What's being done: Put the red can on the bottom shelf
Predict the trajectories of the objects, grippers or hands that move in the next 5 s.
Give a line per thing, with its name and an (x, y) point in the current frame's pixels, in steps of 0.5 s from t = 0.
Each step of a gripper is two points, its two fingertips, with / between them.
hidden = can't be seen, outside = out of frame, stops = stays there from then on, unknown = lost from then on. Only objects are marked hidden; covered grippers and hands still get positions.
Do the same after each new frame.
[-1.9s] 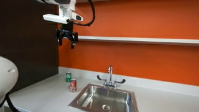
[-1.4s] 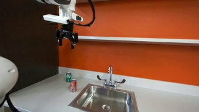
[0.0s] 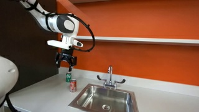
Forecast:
gripper: (70, 71)/(59, 68) (70, 75)/(59, 72) (72, 77)/(61, 75) (74, 82)/(63, 80) (74, 84)/(63, 82) (73, 89)/(62, 87) (72, 89)/(63, 87) (75, 88)/(65, 86) (76, 86)/(67, 85) (76, 85)/(67, 84) (77, 85)/(68, 83)

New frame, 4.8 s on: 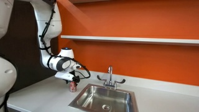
red soda can: (73, 86) (73, 85) (73, 85) (72, 84) (69, 79) (67, 75) (65, 63) (64, 46) (64, 34) (68, 26) (73, 22)
gripper: (76, 85)/(68, 83) (76, 84)/(69, 83) (76, 84)/(70, 83) (76, 84)/(70, 83) (74, 83)/(68, 81) (70, 77)/(64, 76) (69, 62)/(63, 62) (67, 45)/(61, 44) (68, 31)/(62, 31) (71, 23)/(64, 23) (76, 20)/(70, 21)

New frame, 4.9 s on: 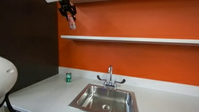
red soda can: (72, 22) (77, 24) (81, 27) (83, 28) (84, 30) (85, 31) stops
gripper: (75, 20)/(69, 21) (80, 23)/(75, 24) (85, 26)/(80, 27) (86, 27)/(81, 28) (87, 28)/(82, 29) (88, 29)/(83, 30) (88, 30)/(83, 30) (90, 29)/(83, 30) (91, 29)/(84, 30) (91, 29)/(83, 30) (89, 28)/(82, 28)

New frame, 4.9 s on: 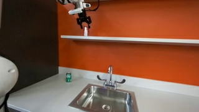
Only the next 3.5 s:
gripper: (90, 28)/(82, 29) (86, 26)/(78, 27) (78, 25)/(70, 26) (71, 32)/(62, 32) (69, 45)/(59, 45) (68, 50)/(59, 49) stops

